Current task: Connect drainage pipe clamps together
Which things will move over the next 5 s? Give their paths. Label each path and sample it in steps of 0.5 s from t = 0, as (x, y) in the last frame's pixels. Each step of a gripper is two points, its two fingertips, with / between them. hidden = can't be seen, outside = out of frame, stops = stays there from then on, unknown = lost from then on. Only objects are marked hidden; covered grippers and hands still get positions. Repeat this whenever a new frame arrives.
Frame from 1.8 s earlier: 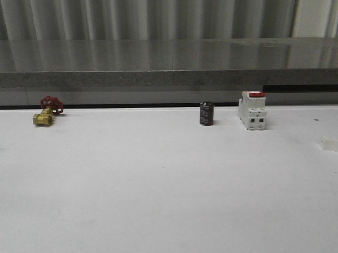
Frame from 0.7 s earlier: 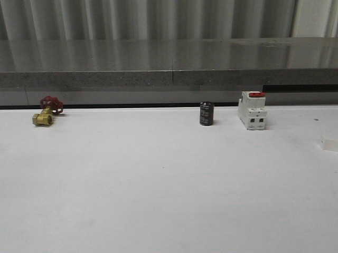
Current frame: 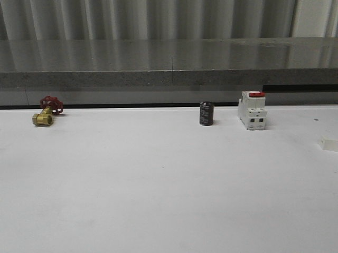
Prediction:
white half-ring pipe clamp: hidden hidden hidden hidden hidden hidden (7, 134) (39, 147) (71, 159) (91, 167) (91, 167)
robot's left gripper: outside outside outside outside outside outside outside (53, 142)/(63, 142) (69, 160)/(79, 160) (70, 151)/(87, 150) (66, 83)/(67, 83)

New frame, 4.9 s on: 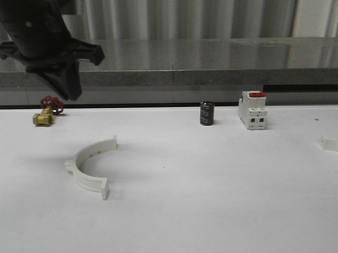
white half-ring pipe clamp: (331, 144) (331, 144) (331, 144) (331, 144) (331, 144) (331, 144) (331, 144) (331, 144) (331, 144) (331, 144) (331, 137)
robot's left gripper: (73, 96)/(76, 97) (2, 59)/(2, 59) outside outside outside stops

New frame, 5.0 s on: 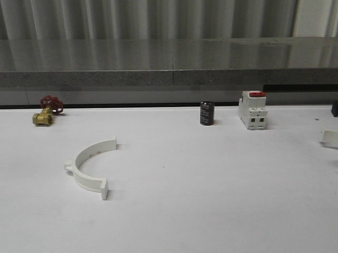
white half-ring pipe clamp: (331, 137) (270, 137) (208, 137) (153, 158) (139, 163) (136, 165) stops
robot's right gripper: outside (296, 145)/(312, 147) (219, 139)/(232, 140) (164, 157)/(176, 157) (152, 163)/(164, 164) (144, 163)/(163, 165) (136, 140)/(161, 140) (192, 101)/(192, 101) (286, 84)/(286, 84) outside outside

